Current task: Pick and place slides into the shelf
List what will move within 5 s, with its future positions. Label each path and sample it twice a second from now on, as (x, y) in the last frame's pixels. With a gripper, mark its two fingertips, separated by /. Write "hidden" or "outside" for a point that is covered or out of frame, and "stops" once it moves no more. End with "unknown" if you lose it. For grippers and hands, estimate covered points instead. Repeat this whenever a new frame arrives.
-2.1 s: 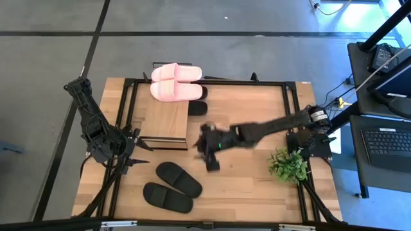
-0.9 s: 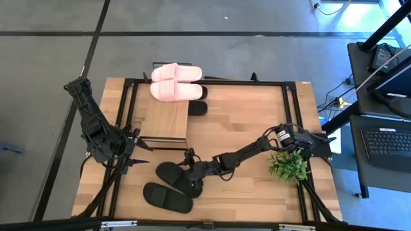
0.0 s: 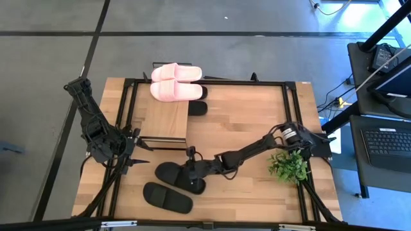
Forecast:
black slide sandal: (180, 178) (207, 176) (208, 163) (208, 150) (208, 137) (206, 133) (206, 133) (204, 130) stops
robot's right gripper: (177, 170)/(177, 169) (203, 165)/(203, 165) (214, 140)/(214, 140) (206, 131)/(206, 130) (204, 129)/(203, 128) (201, 125)/(201, 125) (201, 125)/(200, 123) (201, 127)/(200, 122) (201, 127)/(200, 121) (202, 129)/(199, 120) (213, 133)/(215, 123)

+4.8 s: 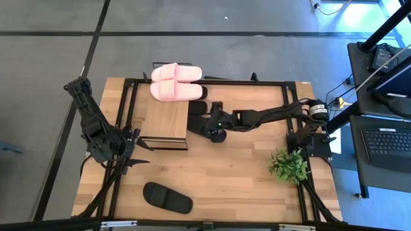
black slide sandal: (205, 128) (205, 128) (206, 128) (206, 129) (206, 129) (205, 129) (206, 129) (203, 128) (198, 128) (188, 128) (182, 125)
robot's right gripper: (205, 124)/(205, 114) (218, 139)/(218, 128) (223, 138)/(221, 128) (223, 144)/(220, 134) (220, 151)/(218, 141) (221, 153)/(219, 143) (223, 142)/(222, 140) (216, 133)/(215, 132) (212, 134)/(212, 134) (201, 133)/(201, 133) (199, 128)/(198, 127)

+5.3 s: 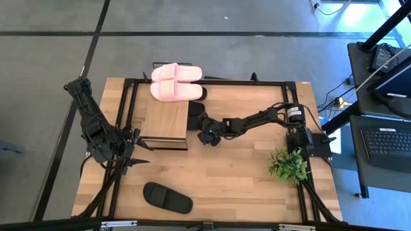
robot's right gripper: (199, 128)/(198, 127) (199, 129)/(198, 127) (199, 129)/(198, 127) (200, 130)/(199, 127) (201, 133)/(198, 126) (203, 132)/(200, 125) (197, 154)/(195, 147) (183, 179)/(182, 168) (171, 196)/(168, 185) (165, 195)/(163, 185) (166, 194)/(164, 184)

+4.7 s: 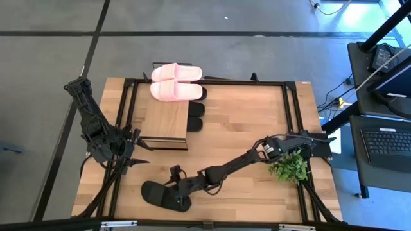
black slide sandal: (166, 196) (166, 196) (165, 196) (164, 195) (164, 194) (166, 194) (178, 190) (190, 186) (204, 176) (217, 161) (222, 155)
robot's right gripper: (167, 195)/(164, 185) (167, 194)/(164, 184) (162, 194)/(160, 183) (162, 191)/(160, 181) (162, 189)/(161, 179) (163, 186)/(162, 184) (162, 184)/(162, 184) (177, 184)/(177, 184) (200, 170)/(200, 170) (219, 151)/(219, 151) (226, 147)/(226, 146)

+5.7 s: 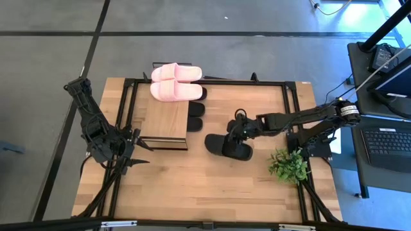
black slide sandal: (229, 147) (217, 142) (210, 142) (209, 142) (209, 142) (209, 142) (209, 142) (204, 144) stops
robot's right gripper: (226, 137)/(226, 137) (215, 133)/(215, 133) (208, 133)/(208, 133) (208, 135)/(208, 132) (210, 136)/(210, 132) (227, 132)/(228, 127) (236, 140)/(237, 135) (228, 145)/(229, 140) (231, 146)/(233, 142) (213, 158)/(213, 153) (205, 165)/(205, 161)

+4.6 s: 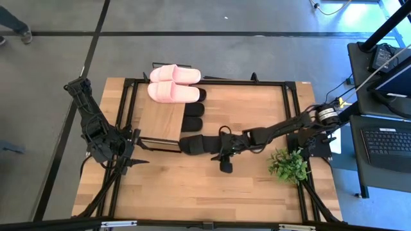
black slide sandal: (203, 144) (203, 144) (202, 144) (200, 142) (200, 142) (200, 142) (200, 142) (200, 142) (200, 142) (197, 142) (193, 142)
robot's left gripper: (154, 152)/(150, 162) (154, 152)/(150, 162) (154, 152)/(150, 162) (154, 152)/(150, 162) (151, 157)/(148, 167) (142, 152)/(140, 161) (129, 144)/(131, 152) (132, 138)/(134, 146) (137, 138)/(139, 146) stops
robot's right gripper: (211, 159)/(211, 154) (204, 166)/(204, 161) (194, 162)/(194, 157) (192, 164)/(191, 159) (204, 164)/(203, 159) (213, 160)/(213, 155) (217, 154)/(218, 149) (230, 149)/(230, 145) (228, 147)/(229, 143) (224, 147)/(225, 142) (217, 148)/(218, 143)

